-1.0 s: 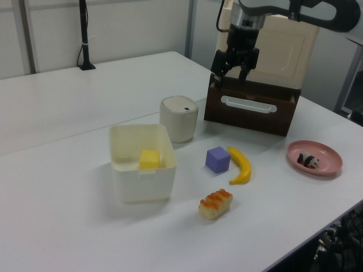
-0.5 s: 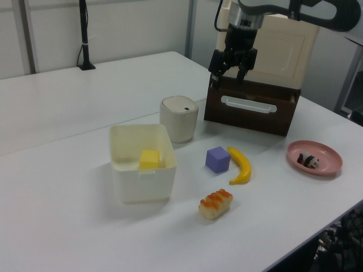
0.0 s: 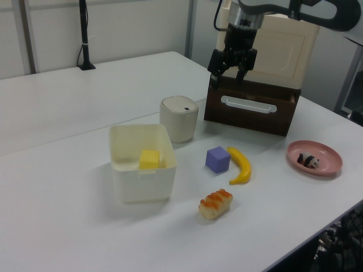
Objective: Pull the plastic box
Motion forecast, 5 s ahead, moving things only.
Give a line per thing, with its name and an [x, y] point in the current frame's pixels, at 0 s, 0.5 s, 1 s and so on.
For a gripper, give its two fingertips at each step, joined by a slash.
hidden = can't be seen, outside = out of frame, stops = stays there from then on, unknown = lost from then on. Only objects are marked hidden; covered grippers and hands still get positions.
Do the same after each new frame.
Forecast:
white plastic box: [143, 163] [143, 163] [143, 163] [143, 163] [143, 163] [143, 163] [143, 163] [143, 163] [144, 163] [148, 163] [158, 160]
yellow cube: [149, 162] [149, 162] [149, 162] [149, 162] [149, 162] [149, 162] [149, 162] [149, 162] [150, 162] [154, 161] [164, 159]
gripper: [237, 85]/[215, 88] [228, 82]/[206, 85] [216, 84]/[199, 90] [186, 91]/[176, 104] [171, 106]/[171, 122] [156, 129]/[161, 147] [157, 136]/[163, 154] [163, 141]/[168, 158] [166, 143]/[171, 160] [170, 144]/[174, 161] [179, 143]/[185, 159]

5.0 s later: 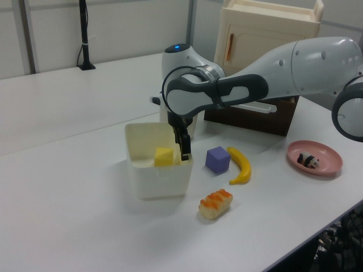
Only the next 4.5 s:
white plastic box: [158, 160] [167, 158] [171, 158] stops
yellow cube: [164, 159] [171, 158] [175, 158] stops
gripper: [180, 143]/[185, 159] [187, 141]/[193, 156] [190, 140]/[197, 155] [189, 138]/[196, 154] [187, 126]/[188, 143] [199, 101]/[190, 116] [233, 89]/[212, 97] [242, 89]/[219, 95] [241, 87]/[217, 91] [241, 87]/[217, 90]

